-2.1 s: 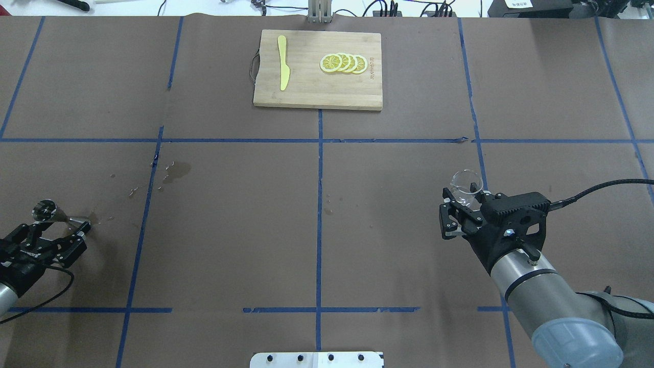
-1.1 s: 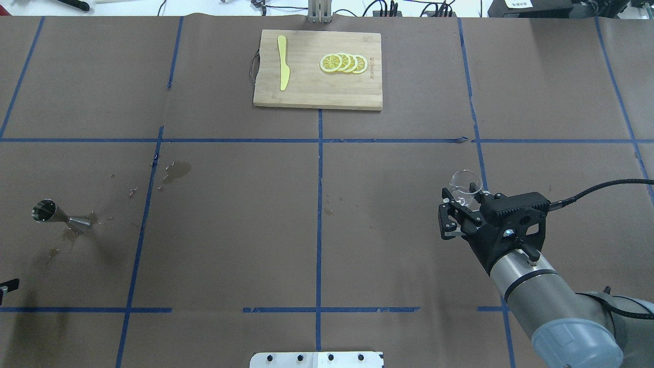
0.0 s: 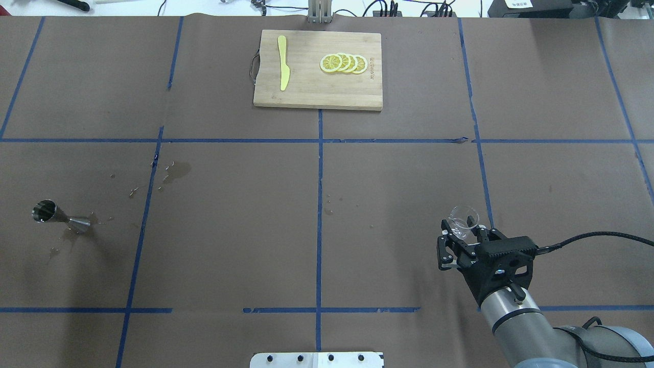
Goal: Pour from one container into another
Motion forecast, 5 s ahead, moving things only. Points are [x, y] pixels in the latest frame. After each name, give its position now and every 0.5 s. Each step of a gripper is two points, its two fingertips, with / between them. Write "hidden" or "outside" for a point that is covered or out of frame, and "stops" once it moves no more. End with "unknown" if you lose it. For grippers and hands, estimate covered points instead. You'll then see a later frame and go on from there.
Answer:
small clear glass beaker: [462, 222] [474, 224] [506, 225] [508, 227] [511, 229] [513, 230] stops
robot's right gripper: [443, 221]/[466, 217] [458, 220]/[480, 218] [488, 221]/[510, 219] [496, 224]/[516, 223] [495, 225]/[516, 224] [496, 226]/[516, 225] [496, 227]/[517, 226] [497, 227]/[517, 226] [495, 227]/[521, 226] [493, 228]/[524, 226] [493, 231]/[532, 229]

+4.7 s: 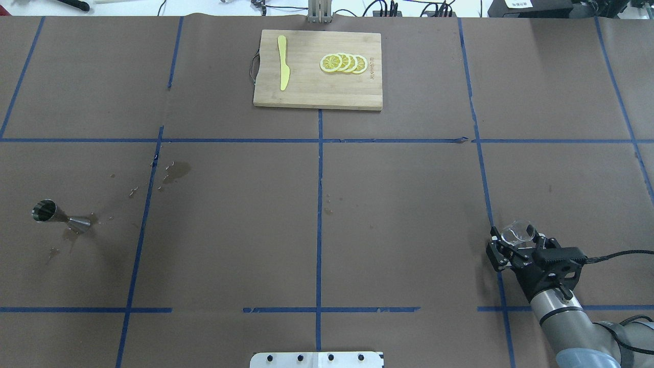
robot's right gripper: [493, 228]/[526, 226] [500, 236]/[539, 234] [519, 264]/[558, 261] [546, 265]/[586, 262] [596, 245]/[634, 238] [648, 227]/outside outside outside outside outside outside

